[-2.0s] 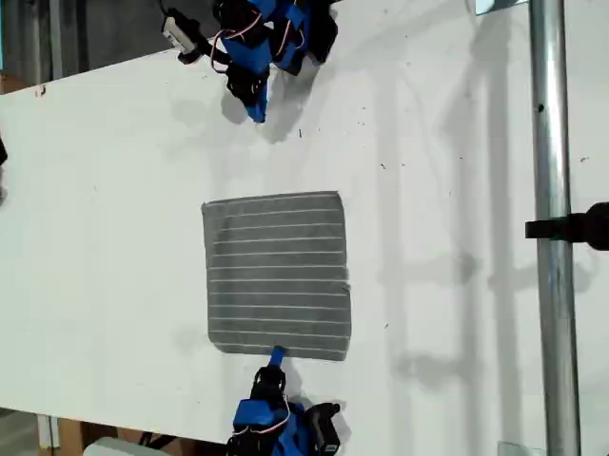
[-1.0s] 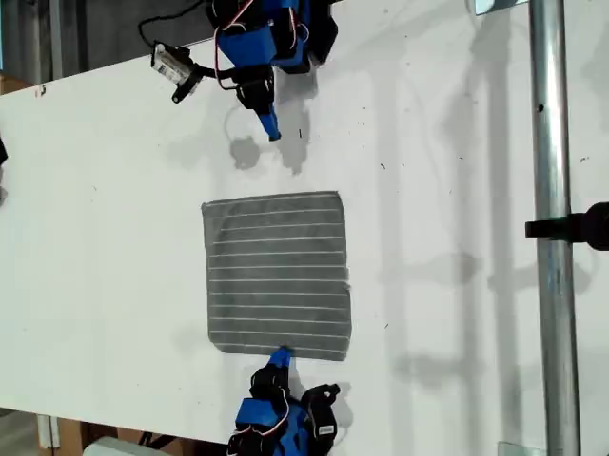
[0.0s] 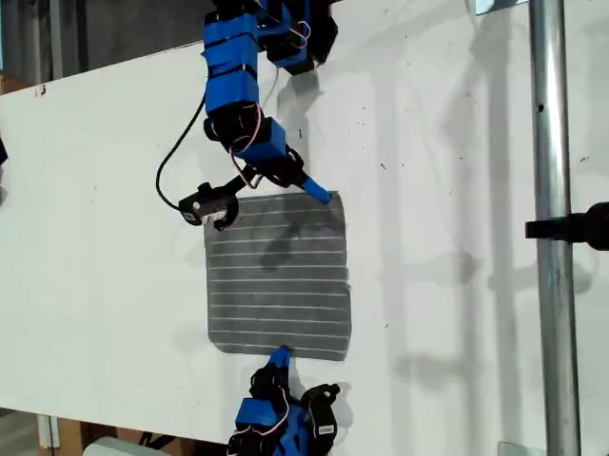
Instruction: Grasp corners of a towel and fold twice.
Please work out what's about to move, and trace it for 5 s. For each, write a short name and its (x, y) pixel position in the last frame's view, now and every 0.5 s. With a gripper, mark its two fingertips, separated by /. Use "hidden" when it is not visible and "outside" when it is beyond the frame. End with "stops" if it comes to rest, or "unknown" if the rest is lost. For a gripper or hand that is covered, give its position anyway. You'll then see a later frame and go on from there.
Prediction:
robot's left gripper: (285, 344)/(285, 344) (285, 344)/(285, 344) (285, 344)/(285, 344) (285, 344)/(285, 344) (284, 344)/(284, 344) (284, 350)/(284, 350) (300, 356)/(284, 379) (318, 356)/(300, 385) (336, 346)/(326, 366) (325, 350)/(325, 352) (306, 361)/(298, 384)
robot's right gripper: (300, 183)/(278, 164) (315, 194)/(292, 175) (314, 199)/(306, 192) (322, 194)/(309, 184) (324, 197)/(324, 197) stops

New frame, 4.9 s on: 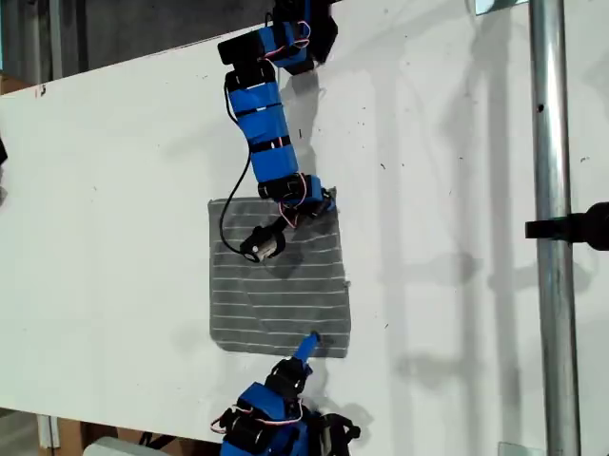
grey striped towel: (278, 275) (278, 275) (278, 275) (279, 275) (281, 276) (282, 278) (265, 274) (247, 272) (255, 272) (257, 267) (259, 265)
robot's left gripper: (311, 359)/(302, 382) (304, 362)/(296, 386) (326, 352)/(317, 378) (331, 352)/(323, 381) (338, 341)/(338, 342) (332, 350)/(332, 350) (262, 338)/(262, 339) (214, 331)/(213, 331) (249, 332)/(249, 332) (242, 344)/(240, 365) (255, 343)/(255, 347)
robot's right gripper: (324, 198)/(323, 197) (324, 198)/(323, 197) (324, 198)/(324, 197) (324, 198)/(324, 197) (325, 197)/(325, 196) (347, 193)/(346, 193) (269, 202)/(268, 202) (228, 200)/(228, 200) (276, 201)/(276, 201) (258, 181)/(250, 164) (258, 131)/(258, 108)

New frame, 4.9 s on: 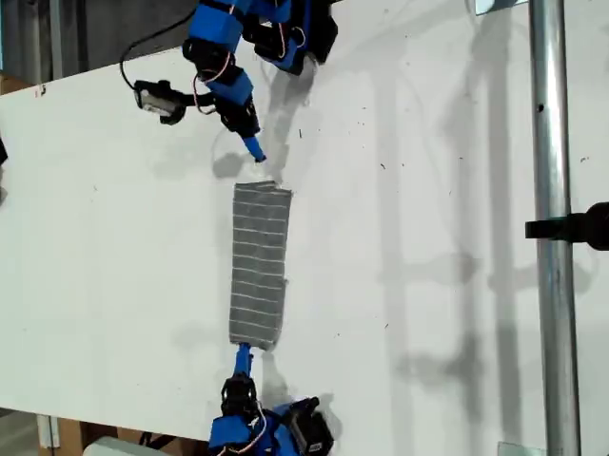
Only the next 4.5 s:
grey striped towel: (259, 264) (258, 271) (257, 278) (259, 246) (263, 189) (255, 217) (258, 223) stops
robot's left gripper: (246, 347)/(246, 355) (280, 333)/(280, 334) (285, 336)/(285, 336) (287, 337)/(287, 337) (287, 337)/(287, 337) (287, 337)/(287, 337) (288, 337)/(287, 337) (290, 336)/(290, 336) (306, 348)/(306, 348) (311, 350)/(310, 350)
robot's right gripper: (254, 138)/(253, 116) (263, 151)/(267, 129) (260, 190)/(262, 166) (250, 200)/(250, 199) (251, 137)/(251, 136) (241, 224)/(241, 223) (207, 223)/(211, 196) (238, 144)/(250, 113) (260, 125)/(269, 96) (266, 119)/(268, 114)

